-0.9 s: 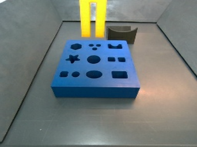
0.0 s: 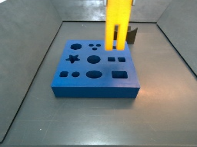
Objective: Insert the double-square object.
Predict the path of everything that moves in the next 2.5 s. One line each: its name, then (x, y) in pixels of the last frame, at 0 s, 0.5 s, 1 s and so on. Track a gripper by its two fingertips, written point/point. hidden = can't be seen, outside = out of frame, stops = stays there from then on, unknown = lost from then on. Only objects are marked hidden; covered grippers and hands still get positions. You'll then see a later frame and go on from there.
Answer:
yellow double-square peg: (118, 19) (125, 25) (122, 32) (121, 35) (120, 39) (120, 42)
robot gripper: (105, 6)/(133, 6) (114, 14)/(141, 14) (111, 22)/(137, 23) (110, 25)/(135, 26) (109, 29)/(133, 30) (109, 33)/(133, 33)

